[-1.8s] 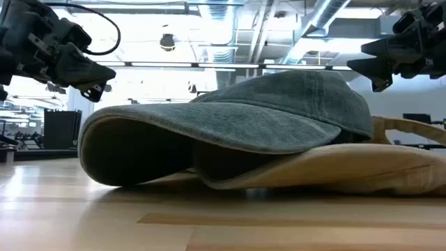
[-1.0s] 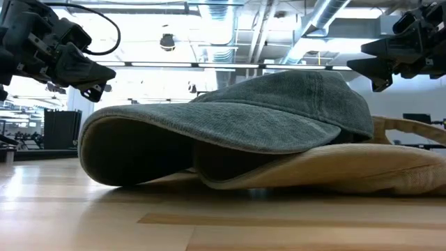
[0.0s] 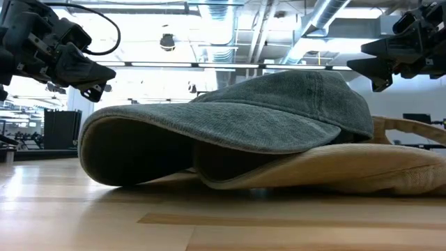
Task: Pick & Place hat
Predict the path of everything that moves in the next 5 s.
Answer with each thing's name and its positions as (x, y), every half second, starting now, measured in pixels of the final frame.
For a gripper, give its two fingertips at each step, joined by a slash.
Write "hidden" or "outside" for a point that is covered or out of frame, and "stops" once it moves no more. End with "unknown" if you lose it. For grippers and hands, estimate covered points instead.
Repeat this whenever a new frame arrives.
robot's left gripper: (114, 76)/(114, 76) (114, 75)/(114, 75) (117, 25)/(117, 25) (118, 24)/(118, 24) (135, 41)/(135, 41) (167, 74)/(167, 74) (158, 71)/(154, 68) (151, 65)/(143, 57) (143, 48)/(133, 38) stops
robot's right gripper: (358, 53)/(346, 67) (358, 53)/(346, 67) (361, 18)/(348, 34) outside/(355, 12) (356, 6)/(349, 23) (328, 44)/(323, 54) (312, 45)/(305, 54) (330, 35)/(318, 52) (383, 81)/(373, 96) (363, 57)/(353, 78) (287, 52)/(284, 67)

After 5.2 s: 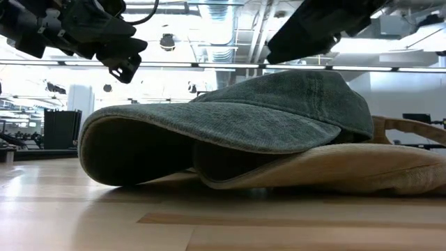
green baseball cap: (226, 125) (226, 125) (226, 125) (225, 123) (223, 119) (198, 112) (157, 66) (162, 16) (229, 22) (295, 28) (287, 33)
robot's left gripper: (144, 46)/(134, 35) (130, 43)/(117, 31) (131, 40)/(118, 28) (131, 40)/(118, 28) (131, 40)/(118, 28) (131, 40)/(118, 28) (131, 40)/(118, 28) (132, 37)/(119, 26) (132, 37)/(119, 26) outside outside
robot's right gripper: (269, 52)/(267, 62) (265, 88)/(264, 85) (268, 98)/(266, 92) (268, 96)/(267, 94) (255, 72)/(255, 72) (246, 44)/(246, 44) outside outside outside outside outside

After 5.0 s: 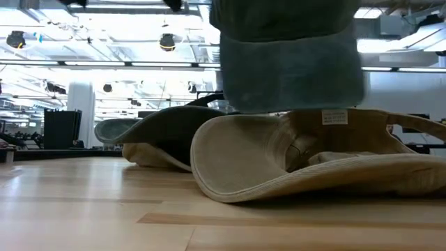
green baseball cap: (287, 33) (305, 33) (298, 37) (288, 38) (271, 26) (261, 35) (255, 29) (241, 6) (243, 14) (239, 17) (232, 34)

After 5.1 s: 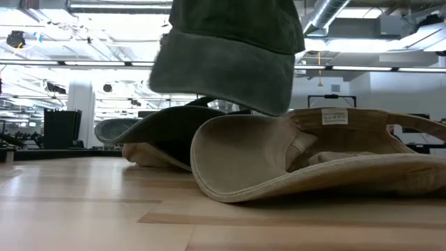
green baseball cap: (230, 38) (234, 42) (245, 43) (256, 45) (264, 57) (268, 77) (273, 97) (275, 110) stops
robot's left gripper: outside outside outside outside outside outside outside outside outside (183, 12)/(179, 2) (158, 50)/(151, 37)
robot's right gripper: outside outside outside outside outside (274, 24)/(274, 24) (270, 66)/(270, 66) (267, 99)/(267, 100) (271, 99)/(269, 102) (274, 57)/(271, 65) (269, 29)/(267, 37)

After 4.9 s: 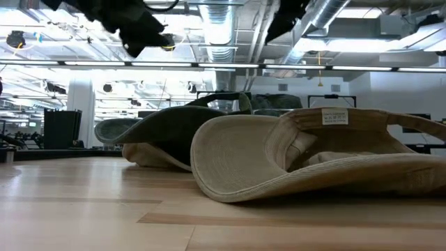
robot's left gripper: (165, 45)/(160, 33) (132, 29)/(117, 9) (132, 23)/(120, 2) (144, 32)/(138, 18) (136, 49)/(129, 37) (129, 61)/(123, 50) (129, 86)/(129, 82) (126, 97)/(126, 91) (116, 128)/(117, 122) (120, 123)/(119, 115) (122, 120)/(123, 111)
robot's right gripper: (268, 33)/(266, 41) outside/(276, 13) outside/(288, 9) (238, 25)/(252, 45) (204, 39)/(230, 54) (203, 38)/(230, 53) (203, 38)/(230, 54) (203, 37)/(230, 54) (199, 33)/(226, 51) stops

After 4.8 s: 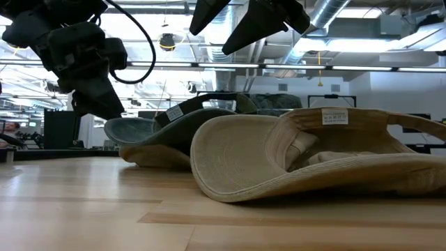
green baseball cap: (185, 130) (186, 130) (188, 130) (189, 130) (192, 127) (200, 120) (201, 96) (184, 54) (167, 12) (169, 3) (175, 3)
robot's left gripper: (121, 122)/(120, 113) (123, 116)/(123, 106) (125, 119)/(125, 110) (126, 139)/(127, 132) (135, 132)/(136, 124) (140, 126)/(140, 125) (144, 107)/(144, 107) (136, 45)/(136, 43) (120, 19)/(119, 18) (119, 12)/(118, 10) (135, 11)/(135, 9)
robot's right gripper: (198, 33)/(225, 51) (198, 33)/(225, 51) (197, 32)/(224, 51) (197, 32)/(224, 51) (197, 32)/(224, 51) (196, 32)/(223, 51) outside outside outside outside outside

